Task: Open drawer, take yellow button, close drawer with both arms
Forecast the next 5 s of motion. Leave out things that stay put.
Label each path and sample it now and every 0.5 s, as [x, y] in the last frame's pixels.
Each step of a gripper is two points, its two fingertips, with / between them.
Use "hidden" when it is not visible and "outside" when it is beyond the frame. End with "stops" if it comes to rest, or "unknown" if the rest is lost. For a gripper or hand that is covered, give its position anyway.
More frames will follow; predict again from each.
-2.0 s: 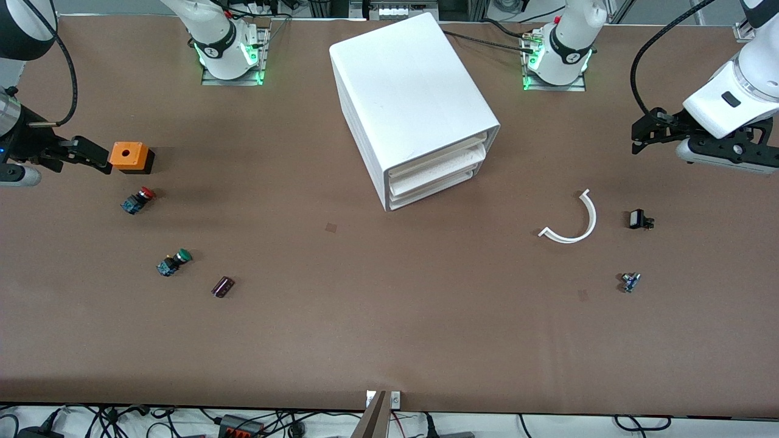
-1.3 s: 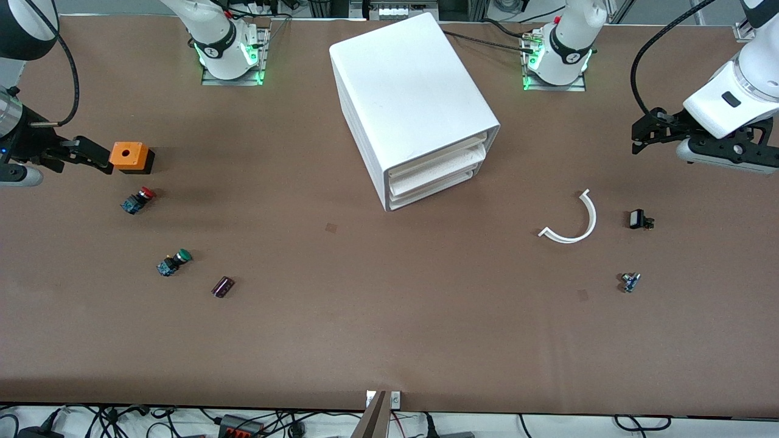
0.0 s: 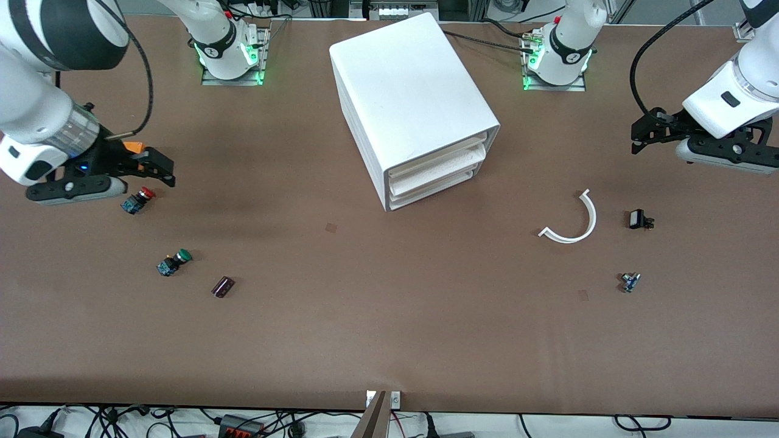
robot's left gripper: [634, 150]/[685, 160] [634, 150]/[685, 160] [634, 150]/[684, 160] [634, 150]/[684, 160] [634, 150]/[684, 160] [634, 150]/[684, 160] [632, 149]/[682, 158] [543, 141]/[577, 156] [482, 157]/[495, 177] [462, 160]/[467, 175] [450, 141]/[454, 152]
robot's right gripper: [127, 189]/[170, 184] [176, 204]/[220, 192] [215, 223]/[258, 208] [254, 238]/[296, 221] [251, 240]/[292, 223] [250, 240]/[291, 224] [252, 240]/[293, 223] [276, 235]/[316, 216] stops

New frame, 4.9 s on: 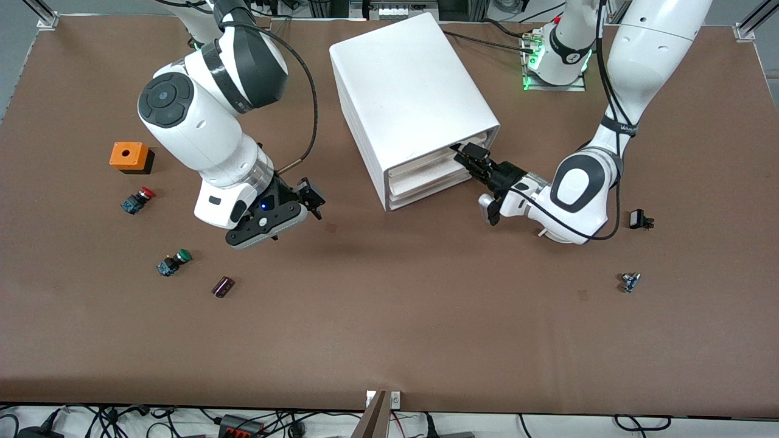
white drawer: [436, 159] [435, 158] [438, 161] [447, 171] [452, 177] stops
yellow push button: hidden hidden hidden [446, 168] [447, 172] [448, 176] [448, 176] [448, 177] [449, 179] [449, 181] [447, 189]
robot's left gripper: [451, 144]/[455, 156] [451, 144]/[452, 147] [454, 146]/[455, 150] [479, 188]/[480, 191] [485, 194]/[487, 200] [528, 213]/[542, 233] [581, 213]/[612, 232] [624, 209]/[660, 226] [641, 208]/[683, 226] stops
robot's right gripper: [276, 237]/[316, 218] [279, 237]/[319, 220] [279, 237]/[319, 220] [282, 239]/[321, 222] [311, 234]/[350, 216] [373, 219]/[413, 204] [417, 209]/[456, 191] [434, 196]/[469, 179] [439, 195]/[464, 183] [445, 193]/[460, 185] [445, 201]/[462, 193]

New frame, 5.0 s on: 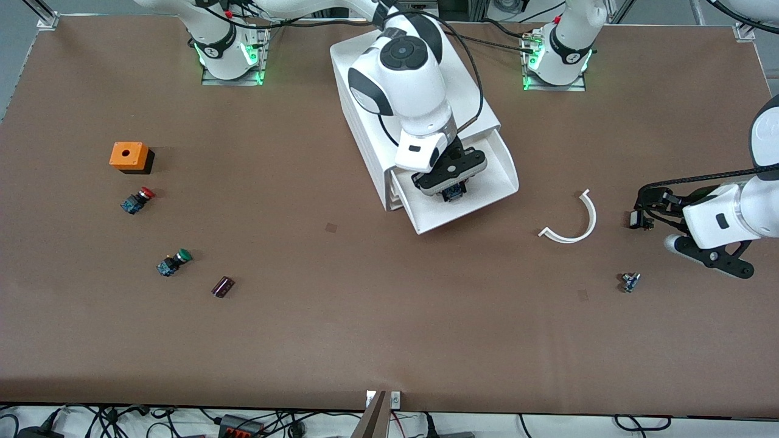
white drawer: [454, 180] [454, 180] [454, 180] [454, 180] [454, 180] [446, 171] [439, 163] stops
yellow push button: [450, 187] [400, 211] [286, 229] [240, 232] [246, 229] [251, 224] stops
robot's left gripper: [637, 205]/[679, 223] [625, 200]/[665, 216] [578, 229]/[616, 229] [497, 241]/[533, 230] [463, 235]/[497, 221] [456, 209]/[490, 197] [440, 190]/[474, 180] [435, 177]/[468, 166] [433, 170]/[466, 159] [434, 170]/[467, 159] [487, 196]/[526, 188]
robot's right gripper: [445, 200]/[462, 192] [391, 224]/[410, 219] [268, 250]/[287, 247] [232, 249]/[248, 247] [241, 245]/[255, 242] [245, 239]/[258, 235] [246, 237]/[264, 232] [224, 237]/[259, 227] [161, 224]/[204, 221] [100, 212]/[146, 213] [55, 204]/[102, 208]

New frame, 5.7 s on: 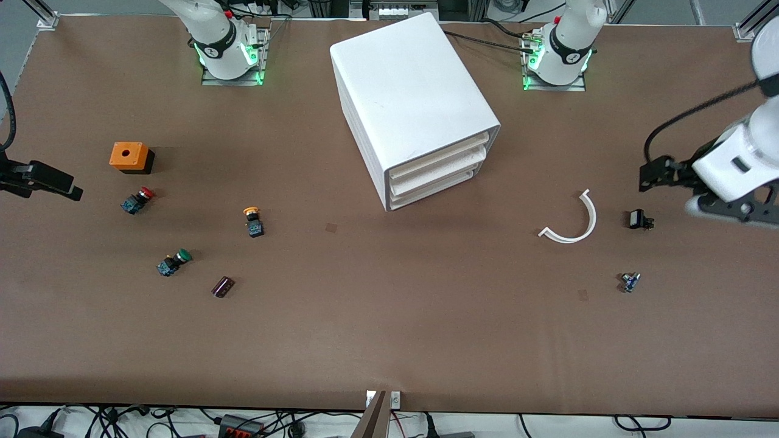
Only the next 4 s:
robot's left gripper: [640, 188]/[689, 196] [642, 163]/[691, 170] stops
robot's right gripper: [32, 193]/[79, 196] [37, 174]/[84, 177] [51, 163]/[95, 166] [48, 162]/[93, 164] [51, 160]/[96, 162] [53, 160]/[98, 162] stops

